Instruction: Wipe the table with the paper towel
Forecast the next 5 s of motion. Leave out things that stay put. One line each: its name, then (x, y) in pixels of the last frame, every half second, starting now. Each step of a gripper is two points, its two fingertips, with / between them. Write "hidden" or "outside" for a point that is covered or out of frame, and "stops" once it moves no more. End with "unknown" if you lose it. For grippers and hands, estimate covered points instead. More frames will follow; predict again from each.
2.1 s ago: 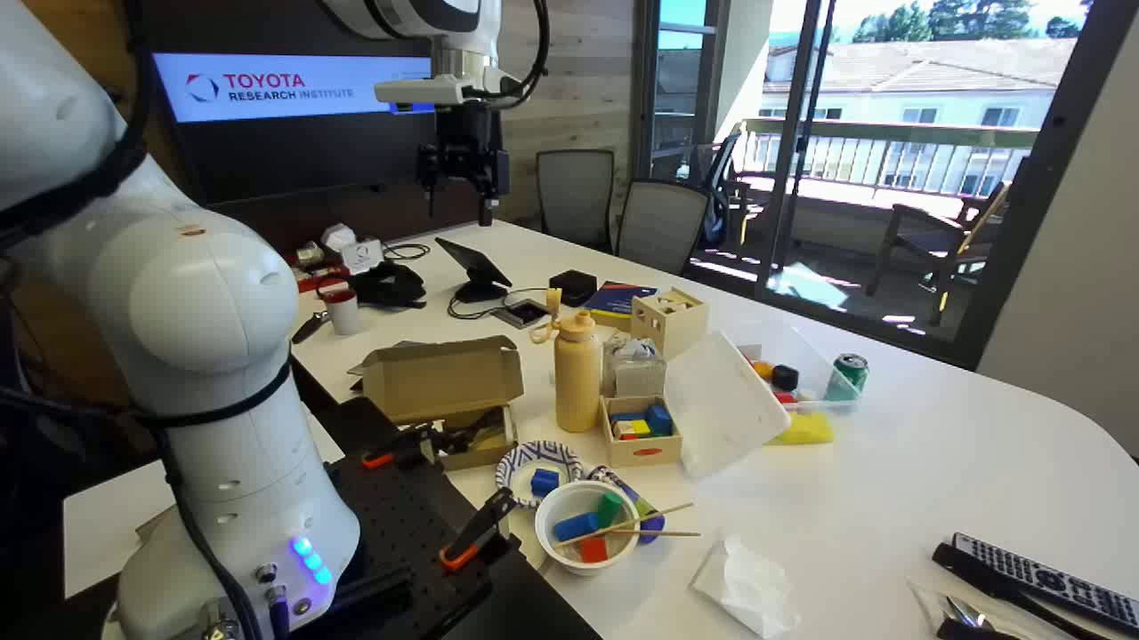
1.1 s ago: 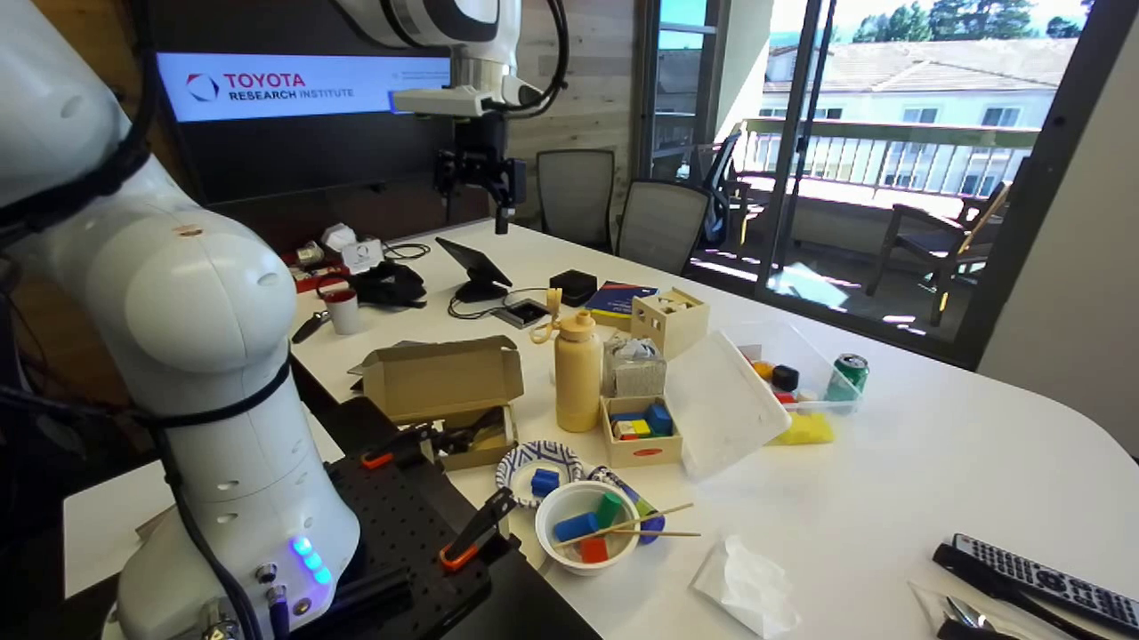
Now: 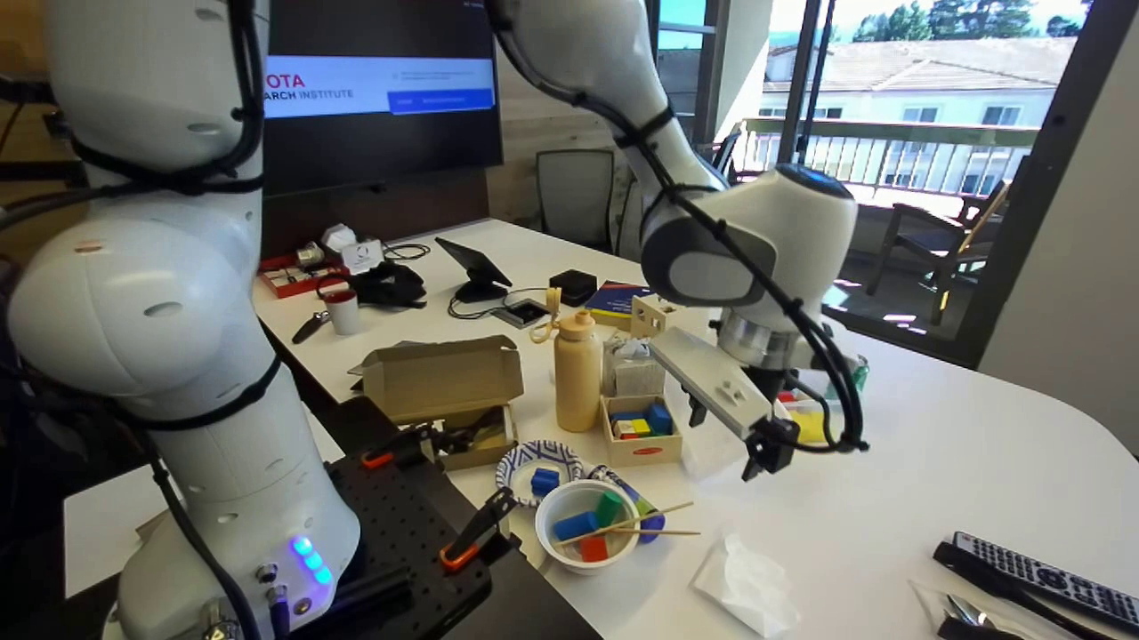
white paper towel: (747, 585) (747, 585) (747, 586) (750, 591) (756, 590) (754, 539) (751, 487) (719, 487) (687, 487) (669, 482) (660, 473)
gripper: (748, 475)/(698, 427) (775, 587)/(735, 526) (783, 626)/(750, 560) (765, 633)/(742, 578) (764, 618)/(758, 601) (774, 557)/(773, 556) (770, 490)/(770, 488) (729, 498)/(728, 497) (696, 501)/(696, 500) (663, 488)/(663, 487) (672, 492)/(672, 491)

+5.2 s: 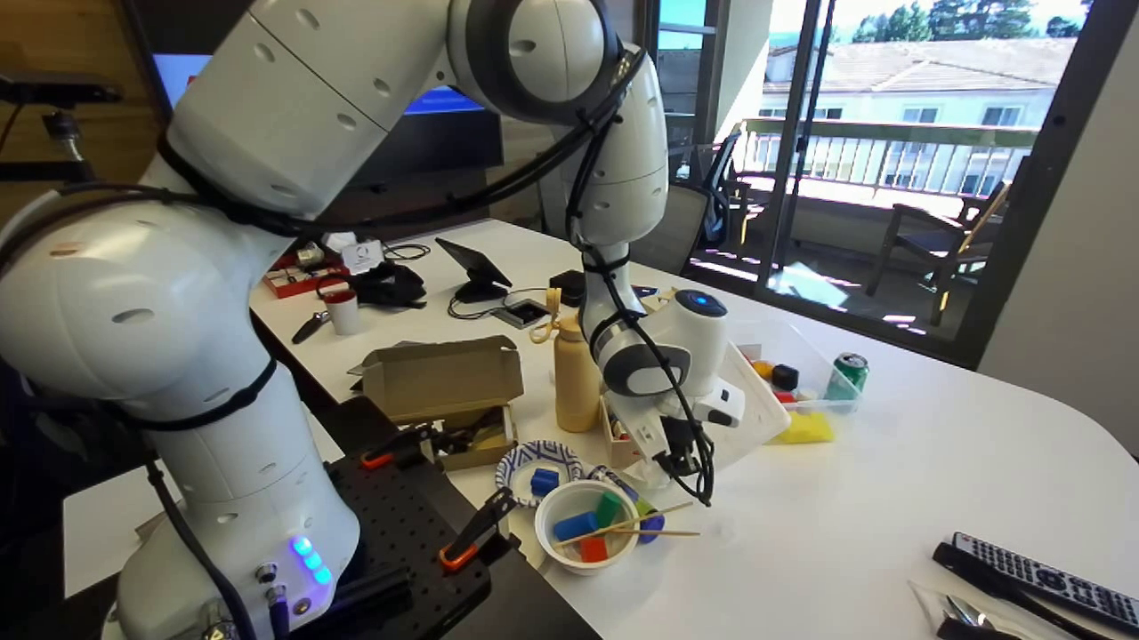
white paper towel: (657, 469) (660, 475) (663, 481) (682, 501) (700, 516) (711, 528) (723, 547) (734, 566) (728, 582) (726, 591) (701, 598)
gripper: (667, 478)/(666, 477) (652, 487)/(651, 486) (683, 495)/(682, 494) (682, 514)/(681, 513) (708, 525)/(707, 524) (712, 520)/(711, 519) (742, 563)/(741, 562) (748, 568)/(748, 567) (741, 600)/(741, 599) (733, 593)/(733, 591) (714, 620)/(714, 618)

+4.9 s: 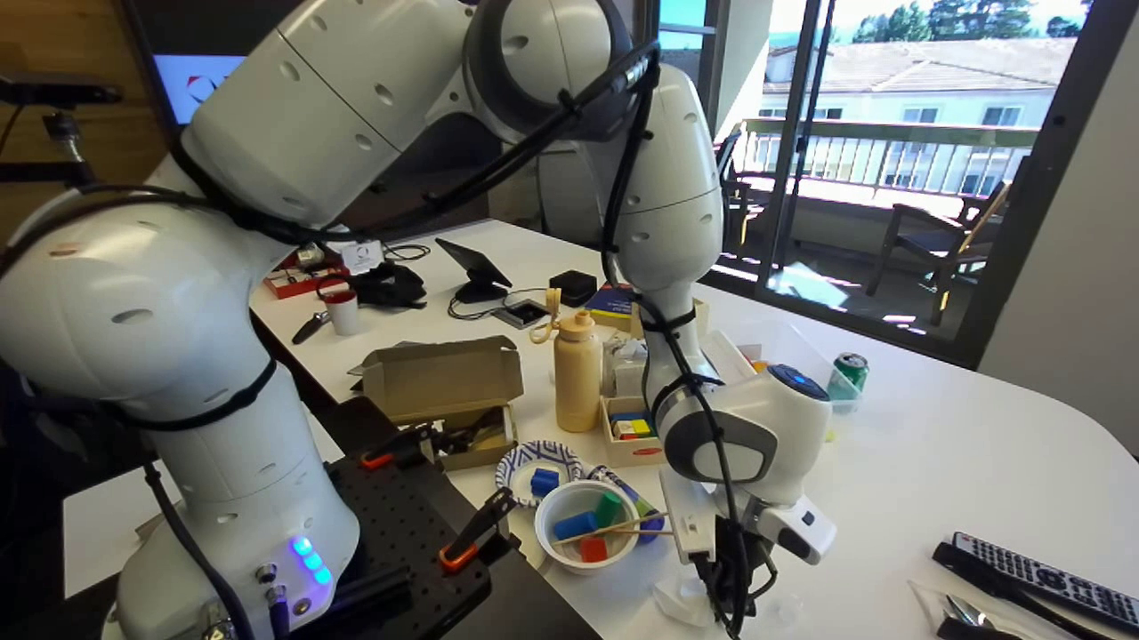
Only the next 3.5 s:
white paper towel: (703, 601) (687, 580) (693, 570) (710, 564) (731, 530) (740, 516) (743, 522) (744, 532)
gripper: (712, 616)/(712, 615) (703, 592)/(703, 591) (690, 601)/(690, 600) (725, 579)/(725, 578) (744, 538)/(743, 537) (743, 521)/(743, 520) (753, 532)/(743, 508) (769, 540)/(748, 490)

